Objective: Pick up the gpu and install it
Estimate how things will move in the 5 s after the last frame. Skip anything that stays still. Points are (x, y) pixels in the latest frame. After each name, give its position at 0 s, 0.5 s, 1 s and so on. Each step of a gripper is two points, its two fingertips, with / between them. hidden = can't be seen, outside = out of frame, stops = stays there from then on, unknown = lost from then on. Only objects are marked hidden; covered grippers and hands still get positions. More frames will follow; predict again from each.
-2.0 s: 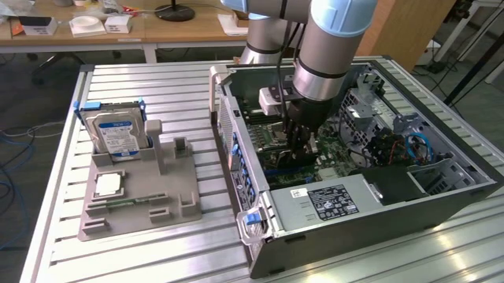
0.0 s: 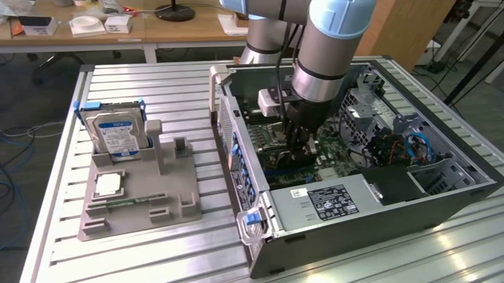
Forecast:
gripper: (288, 157)/(291, 163) (288, 157)/(290, 164) (287, 159)/(290, 165) (287, 159)/(290, 165) (287, 157)/(291, 166) (286, 154)/(292, 169) (286, 149)/(294, 166) (288, 143)/(296, 161) (289, 141)/(297, 158) (289, 142)/(295, 156) (291, 146)/(293, 152)

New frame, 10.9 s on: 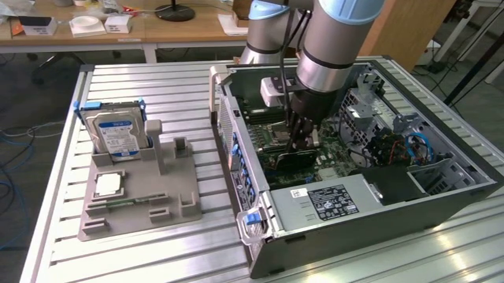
gripper: (291, 151)/(291, 151) (290, 153)/(290, 154) (290, 155)/(290, 156) (290, 151)/(290, 151) (288, 146)/(288, 146) (282, 144)/(282, 144) (276, 144)/(276, 144) (271, 145)/(271, 145) (263, 145)/(264, 145) (262, 145)/(262, 145) (258, 146)/(258, 146)

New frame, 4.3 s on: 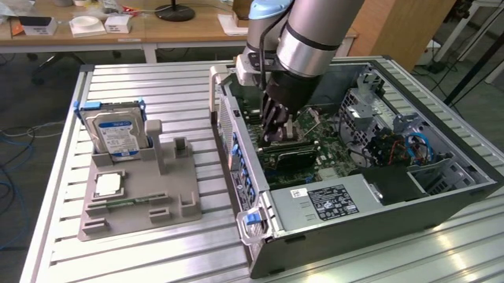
gripper: (263, 145)/(263, 145) (259, 146)/(259, 146) (257, 146)/(257, 146) (255, 146)/(255, 147) stops

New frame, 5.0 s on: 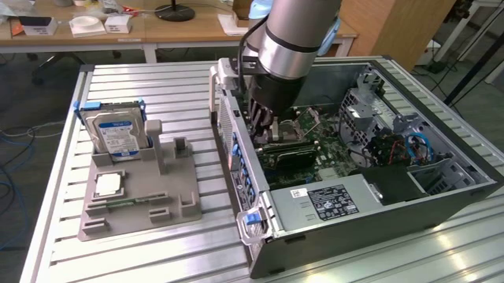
gripper: (253, 147)/(253, 147) (253, 146)/(253, 146) (262, 145)/(262, 145) (268, 144)/(269, 144) (274, 145)/(274, 145) (280, 146)/(280, 146) (286, 147)/(286, 147) (290, 148)/(290, 148) (291, 148)/(291, 148) stops

